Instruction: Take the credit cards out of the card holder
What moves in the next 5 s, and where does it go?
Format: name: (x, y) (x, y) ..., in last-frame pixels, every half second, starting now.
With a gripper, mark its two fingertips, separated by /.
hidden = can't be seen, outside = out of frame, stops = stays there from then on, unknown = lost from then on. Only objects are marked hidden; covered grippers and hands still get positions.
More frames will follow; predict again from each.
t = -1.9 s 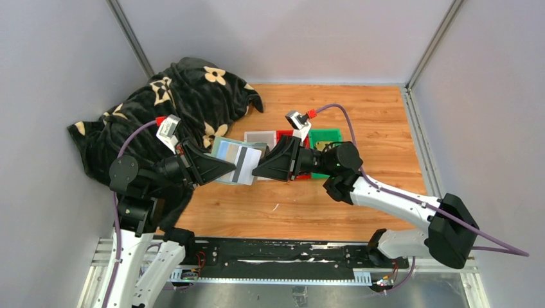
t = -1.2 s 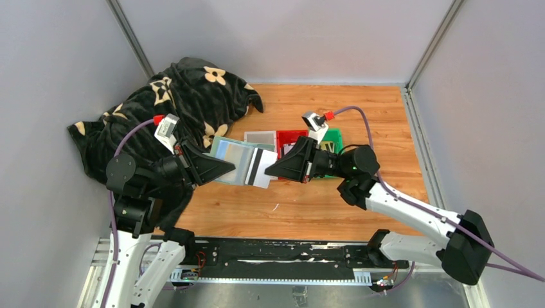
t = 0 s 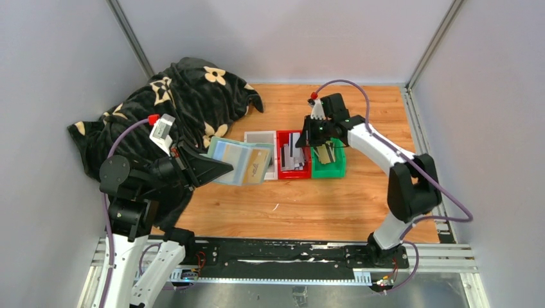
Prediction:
pale green card holder: (240, 161) (239, 162) (239, 161) (239, 160) (239, 159) (240, 160) (244, 169) (236, 199) (228, 205) (223, 201) (226, 185)
gold credit card: (256, 166) (256, 167) (255, 166) (255, 163) (256, 163) (257, 164) (259, 168) (243, 195) (234, 201) (231, 196) (230, 177)
robot's left gripper: (232, 163)/(232, 164) (231, 164)/(231, 165) (231, 163)/(231, 165) (230, 161)/(230, 162) (230, 160)/(230, 161) (230, 160)/(230, 163) (214, 146)/(226, 173) (227, 170)/(233, 198) (233, 189)/(234, 209) (232, 196)/(232, 199) (230, 176)/(230, 178)
robot's right gripper: (296, 146)/(296, 146) (289, 157)/(291, 156) (281, 139)/(297, 138) (282, 167)/(284, 155) (262, 185)/(257, 167) (254, 177)/(254, 177) (267, 181)/(267, 180) (258, 202)/(258, 201) (248, 206)/(248, 206) (243, 207)/(244, 197) (242, 198)/(245, 175)

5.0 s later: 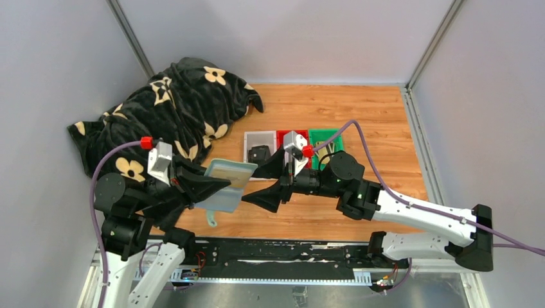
pale green card holder: (226, 185) (223, 181) (239, 170) (249, 189) (247, 198) (247, 192) (247, 186) (250, 189) (253, 195) stops
gold credit card: (230, 177) (228, 170) (239, 159) (243, 180) (237, 189) (236, 183) (236, 177) (238, 184) (240, 194) stops
robot's left gripper: (230, 176)/(230, 178) (228, 171)/(228, 173) (234, 162)/(240, 181) (237, 179)/(241, 196) (238, 192)/(239, 197) (237, 192)/(237, 195) (237, 179)/(238, 182) (240, 181)/(241, 190) (240, 188)/(240, 192) (239, 190)/(239, 197) (239, 193)/(239, 194)
robot's right gripper: (242, 197)/(244, 175) (236, 177)/(236, 171) (249, 161)/(249, 161) (254, 186)/(254, 186) (244, 190)/(244, 189) (249, 200)/(248, 190) (249, 187)/(249, 187) (256, 193)/(256, 193) (258, 195)/(258, 195) stops

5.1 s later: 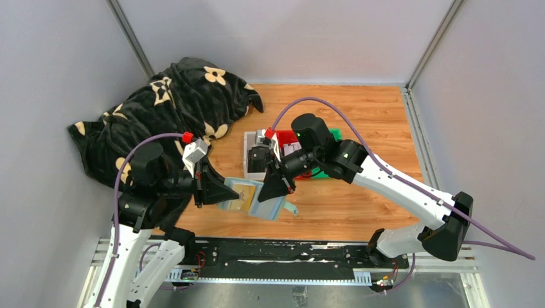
pale green card holder: (253, 198) (250, 188) (250, 180) (250, 176) stops
gold credit card: (240, 197) (240, 189) (241, 182) (241, 178) (242, 175) (242, 174) (242, 174) (244, 176) (241, 171) (242, 172) (244, 175)
robot's left gripper: (239, 193)/(239, 194) (238, 185)/(238, 186) (238, 177)/(239, 178) (238, 174)/(239, 175) (241, 171)/(241, 171) (241, 170)/(241, 170) (240, 170)/(240, 171) (241, 171)/(241, 172) (240, 168)/(241, 168) (238, 163)/(239, 165) (240, 169)/(240, 171)
robot's right gripper: (258, 198)/(258, 197) (266, 173)/(269, 162) (261, 175)/(263, 168) (255, 179)/(256, 174) (251, 181)/(252, 176) (250, 177)/(251, 176) (252, 177)/(252, 177) (256, 182)/(256, 182) (250, 182)/(251, 179) (248, 176)/(248, 176) (255, 180)/(255, 180)

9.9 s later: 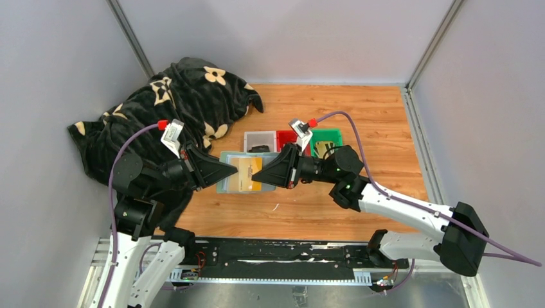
pale green card holder: (248, 172) (246, 171) (247, 172) (247, 173) (247, 174) (247, 174) (248, 177) (248, 182) (247, 184) stops
gold credit card: (250, 174) (279, 163) (318, 142) (326, 150) (324, 154) (322, 156) (322, 156) (322, 156) hidden (322, 156) hidden
robot's left gripper: (237, 166)/(237, 166) (235, 165)/(235, 166) (234, 167)/(234, 167) (234, 167)/(234, 168) (234, 168)/(234, 168) (234, 168)/(234, 168) (235, 172)/(235, 172) (236, 176)/(236, 177) (236, 178)/(236, 179) (236, 179)/(236, 180) (234, 177)/(236, 186)
robot's right gripper: (252, 176)/(252, 176) (280, 164)/(280, 164) (320, 145)/(320, 145) (327, 149)/(327, 149) (323, 155)/(324, 155) (323, 148)/(330, 147) (299, 128)/(312, 122) (270, 169)/(268, 152) (264, 183)/(262, 166) (257, 182)/(257, 181) (257, 180)/(257, 180)

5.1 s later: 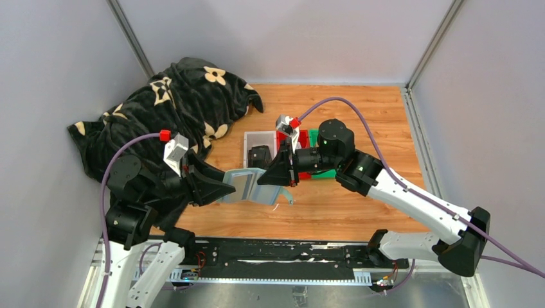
pale green card holder: (250, 186) (251, 187) (253, 191) (256, 193) (256, 192) (255, 187) (246, 184) (243, 191) (242, 196) (245, 198) (247, 193)
robot's left gripper: (234, 178)/(235, 187) (232, 184)/(233, 187) (233, 190)/(233, 192) (233, 195)/(233, 197) (233, 190)/(233, 198) (232, 187)/(232, 210) (225, 171)/(234, 199) (223, 177)/(227, 185) (226, 187)/(226, 188) (231, 191)/(231, 191) (232, 193)/(232, 193)
robot's right gripper: (257, 181)/(257, 180) (258, 181)/(258, 180) (260, 183)/(260, 182) (261, 185)/(261, 185) (260, 184)/(260, 184) (261, 174)/(261, 173) (249, 176)/(250, 176) (247, 185)/(247, 184) (261, 186)/(267, 166) (247, 186)/(248, 158) (234, 187)/(234, 187)

